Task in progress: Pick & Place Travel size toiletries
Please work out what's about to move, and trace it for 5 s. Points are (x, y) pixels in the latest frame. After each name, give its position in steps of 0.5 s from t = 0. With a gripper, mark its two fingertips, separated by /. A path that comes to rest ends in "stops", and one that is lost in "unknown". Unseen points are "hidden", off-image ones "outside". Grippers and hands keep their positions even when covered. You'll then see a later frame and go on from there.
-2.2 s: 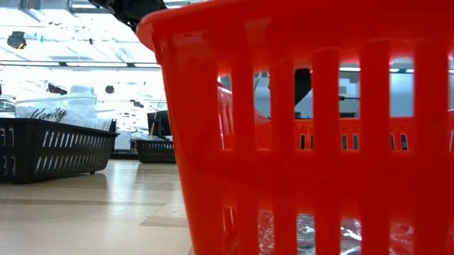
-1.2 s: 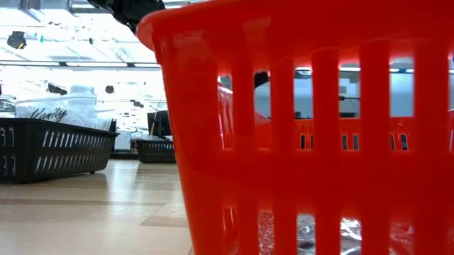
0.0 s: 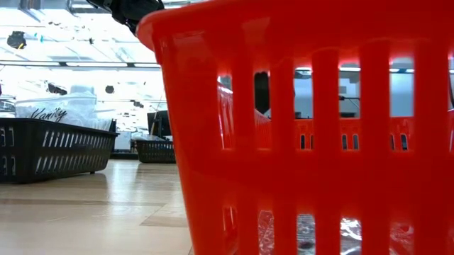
left gripper: (199, 113)/(213, 110) (197, 103)/(211, 98) (195, 97)/(210, 91) (197, 113)/(213, 109) (220, 134)/(237, 132) (235, 148)/(252, 148) (238, 152)/(252, 152) (213, 146)/(228, 145) (189, 140)/(204, 139) (169, 137)/(186, 136) (160, 139)/(177, 140)
right gripper: (238, 142)/(248, 145) (238, 129)/(248, 132) (238, 110)/(248, 113) outside outside outside outside outside outside outside outside

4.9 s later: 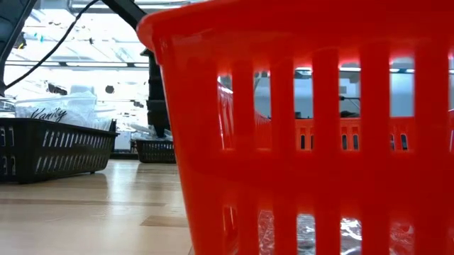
left gripper: (160, 139)/(177, 140) (160, 142)/(177, 142) (163, 145)/(172, 145) (169, 138)/(176, 138) (199, 96)/(206, 94) (204, 82)/(211, 80) (198, 101)/(205, 99) (187, 130)/(198, 129) (177, 152)/(195, 152) (186, 135)/(204, 135) outside

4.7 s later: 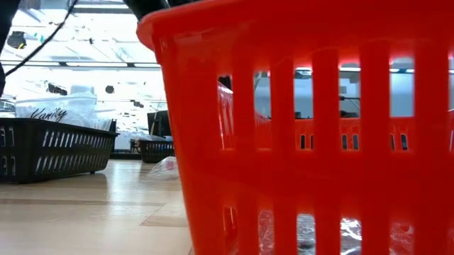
left gripper: (192, 106)/(209, 105) outside outside outside outside outside outside outside outside outside (378, 44)/(392, 41)

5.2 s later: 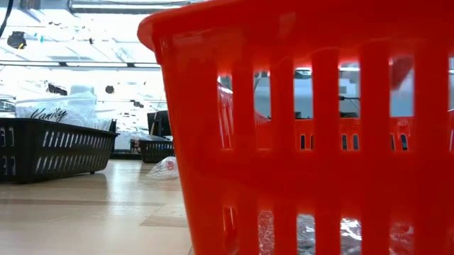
clear packet with red toiletry: (394, 60) (404, 113) (396, 105) (401, 178) (404, 238) stops
left gripper: (387, 50)/(401, 46) (392, 106)/(420, 105) (379, 103)/(422, 99) (364, 97)/(434, 94) (352, 92)/(443, 90) outside outside (192, 77)/(206, 67) (195, 121)/(210, 115) (196, 137)/(212, 134) (199, 137)/(214, 135)

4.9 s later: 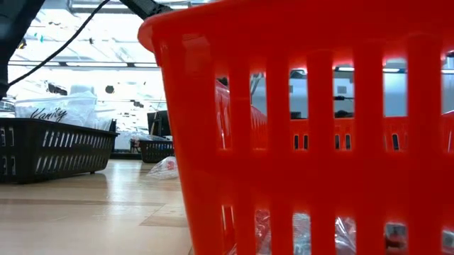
left gripper: (199, 135)/(214, 132) (199, 145)/(214, 144) (206, 152)/(221, 150) (200, 149)/(214, 146) (194, 145)/(208, 141) (188, 142)/(201, 137) (193, 151)/(205, 147) (195, 158)/(207, 154) (195, 161)/(206, 157) (195, 163)/(206, 159) (189, 163)/(200, 159)
right gripper: outside outside outside outside outside outside outside (231, 113)/(243, 117) (227, 124)/(239, 128) (223, 138)/(236, 142) (223, 138)/(236, 142)

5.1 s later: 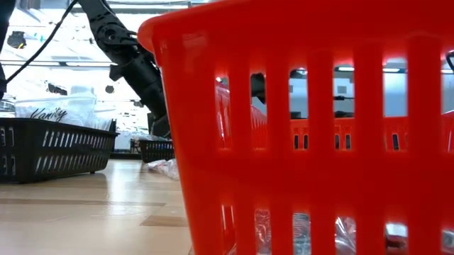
right gripper: (223, 138)/(236, 142) (223, 138)/(236, 142) (223, 148)/(236, 151) stops

